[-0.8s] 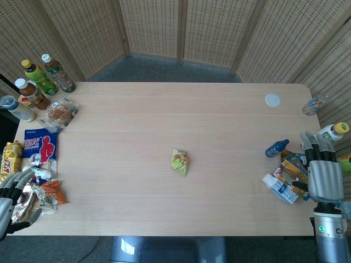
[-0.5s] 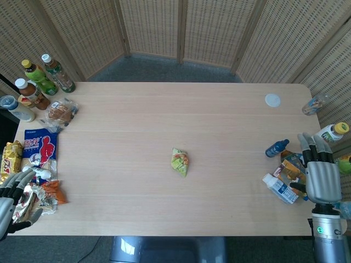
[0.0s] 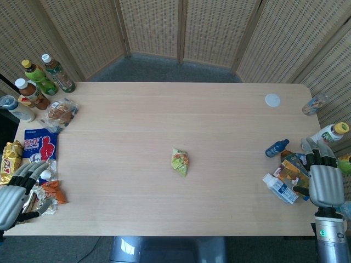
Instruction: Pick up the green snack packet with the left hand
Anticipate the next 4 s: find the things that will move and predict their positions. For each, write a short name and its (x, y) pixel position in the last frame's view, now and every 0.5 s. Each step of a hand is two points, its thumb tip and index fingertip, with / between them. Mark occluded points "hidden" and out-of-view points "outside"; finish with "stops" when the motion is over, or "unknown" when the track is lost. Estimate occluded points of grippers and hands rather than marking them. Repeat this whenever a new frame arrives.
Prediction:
green snack packet: (180, 162) (180, 162) (180, 162) (180, 162) (180, 162) (181, 161) (179, 160) (165, 147) (149, 130)
left robot hand: (51, 200)/(49, 164) (83, 188)/(91, 155) (118, 179)/(131, 147) (148, 174)/(163, 144) (168, 173)/(184, 146) (176, 172)/(190, 151) (177, 169)/(185, 153) (166, 154)/(169, 139) (153, 138)/(152, 122)
right robot hand: (285, 180)/(303, 139) (284, 185)/(301, 144) (293, 189)/(312, 147) (304, 192)/(326, 151) (316, 196)/(343, 156) (326, 199)/(350, 160) (329, 202)/(350, 163) (323, 201)/(349, 162) (314, 199)/(346, 161)

